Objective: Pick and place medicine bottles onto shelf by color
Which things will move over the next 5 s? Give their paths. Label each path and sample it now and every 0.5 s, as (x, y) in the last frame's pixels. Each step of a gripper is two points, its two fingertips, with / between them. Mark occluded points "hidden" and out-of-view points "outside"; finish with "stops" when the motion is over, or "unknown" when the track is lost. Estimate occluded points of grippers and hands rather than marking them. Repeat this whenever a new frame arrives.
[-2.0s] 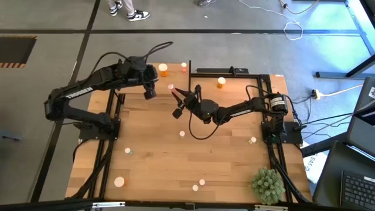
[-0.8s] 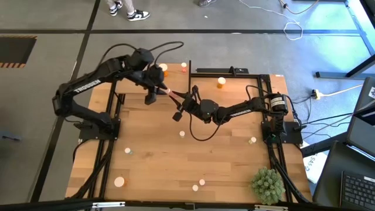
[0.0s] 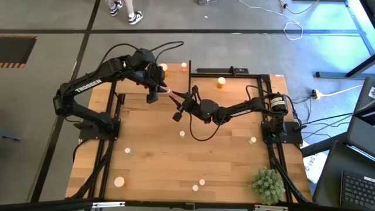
robot's left gripper: (167, 87)/(167, 91) (167, 88)/(167, 92) (169, 88)/(169, 92) (168, 86)/(168, 91) (168, 86)/(169, 91) (168, 85)/(168, 90) (165, 83)/(166, 88) (160, 82)/(160, 87) (154, 91)/(154, 95) (152, 86)/(152, 91) (152, 87)/(153, 91)

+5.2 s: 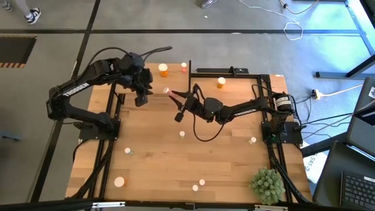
robot's left gripper: (152, 89)/(153, 93) (152, 88)/(153, 93) (151, 87)/(152, 92) (151, 86)/(152, 91) (151, 85)/(152, 90) (151, 85)/(152, 90) (152, 80)/(154, 85) (159, 89)/(159, 94) (164, 88)/(163, 94) stops

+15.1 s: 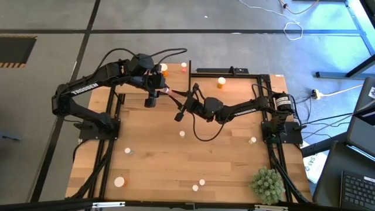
pink medicine bottle with white cap: (169, 92) (169, 91) (170, 87) (169, 83) (168, 82) (164, 84) (158, 85) (154, 86) stops
robot's left gripper: (169, 89)/(168, 94) (168, 87)/(168, 92) (168, 84)/(168, 89) (167, 80)/(167, 85) (167, 77)/(167, 82) (165, 84)/(165, 88) (157, 83)/(157, 88) (151, 84)/(151, 88) (152, 83)/(152, 87) stops
robot's right gripper: (169, 94)/(172, 90) (169, 95)/(173, 88) (171, 93)/(176, 86) (179, 90)/(184, 83) (188, 92)/(193, 85) (188, 92)/(193, 86) (187, 95)/(191, 89) stops

